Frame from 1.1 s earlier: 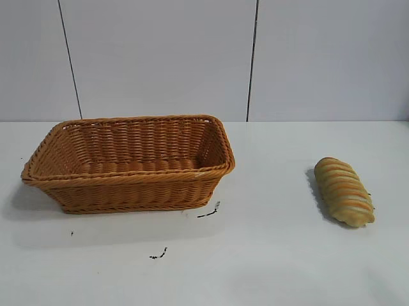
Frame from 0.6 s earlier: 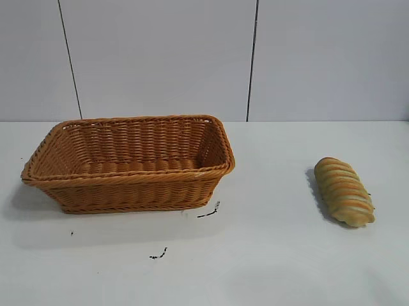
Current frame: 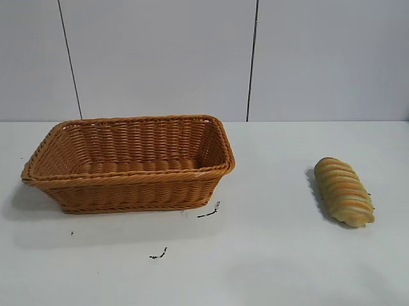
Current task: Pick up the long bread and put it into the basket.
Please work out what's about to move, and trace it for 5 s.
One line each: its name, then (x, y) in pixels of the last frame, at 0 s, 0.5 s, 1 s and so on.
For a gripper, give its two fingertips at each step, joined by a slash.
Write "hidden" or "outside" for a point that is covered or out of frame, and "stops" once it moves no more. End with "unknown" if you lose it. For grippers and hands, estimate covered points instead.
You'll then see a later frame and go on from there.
long ridged bread: (344, 191) (344, 191) (344, 191) (344, 191) (345, 191) (350, 180) (354, 120) (338, 38) (220, 46) (144, 89) (132, 143)
black robot gripper: outside outside (387, 131)/(408, 129) (332, 163)/(398, 162) (324, 199)/(381, 195) (337, 188)/(371, 178) (347, 129)/(373, 118) (330, 48)/(357, 36) (217, 56)/(235, 43) (151, 103)/(159, 93) (145, 146)/(148, 138)

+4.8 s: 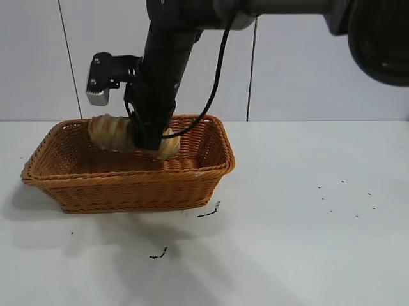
long ridged bread: (134, 136) (130, 153) (127, 170) (126, 174) stops
black robot gripper: (150, 150)/(153, 142) (139, 140)/(139, 131) (128, 129)/(124, 120) (166, 89)/(191, 82) (220, 55)/(271, 49) (276, 53)/(327, 49) (332, 51)/(382, 48) outside outside outside outside

